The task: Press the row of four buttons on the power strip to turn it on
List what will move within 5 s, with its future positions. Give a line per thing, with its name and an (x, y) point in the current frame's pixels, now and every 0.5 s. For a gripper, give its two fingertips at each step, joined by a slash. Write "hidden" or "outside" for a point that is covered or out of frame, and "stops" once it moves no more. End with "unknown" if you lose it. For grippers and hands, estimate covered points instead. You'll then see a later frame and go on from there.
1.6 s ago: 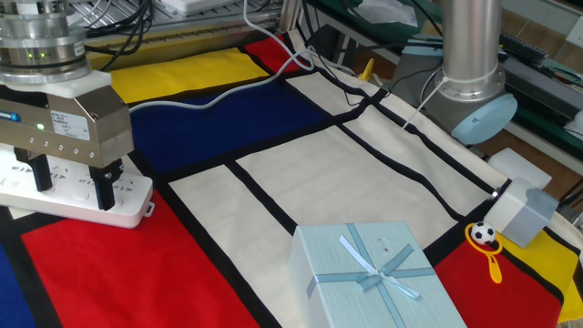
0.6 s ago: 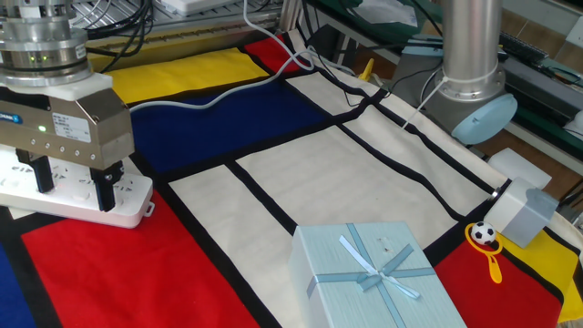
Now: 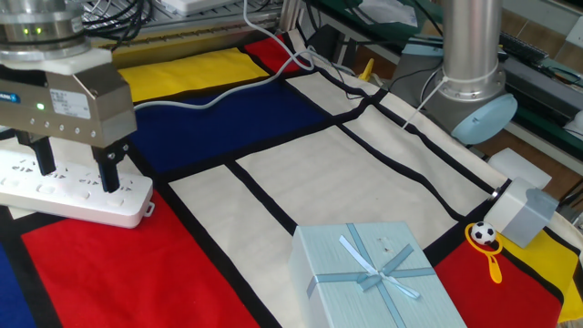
gripper: (112, 190)/(53, 175) (125, 190)/(66, 175) (136, 197)/(78, 180) (133, 208)/(75, 189) (132, 212)/(75, 193) (137, 215)/(80, 195) (139, 216)/(82, 197) (138, 218)/(82, 198) (138, 218)/(82, 198) (140, 207)/(83, 188) (140, 202)/(81, 185)

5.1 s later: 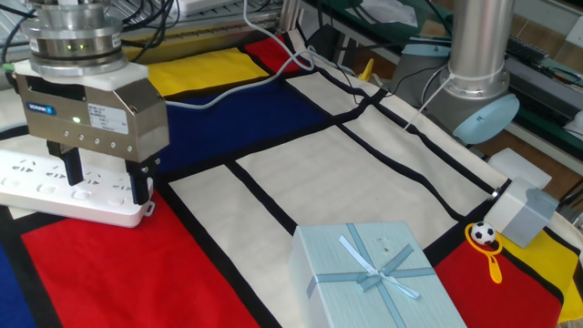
gripper: (140, 202)/(81, 185) (136, 200)/(76, 182) (164, 205)/(103, 186) (184, 215)/(122, 195) (181, 218)/(119, 199) (178, 223)/(117, 203) (180, 224)/(119, 205) stops

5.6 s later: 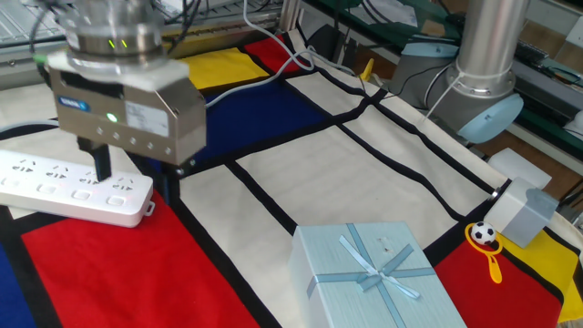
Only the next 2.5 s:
gripper: (163, 199)/(116, 183) (128, 184)/(109, 176) (94, 164)/(90, 161) (87, 159)/(83, 155) stops

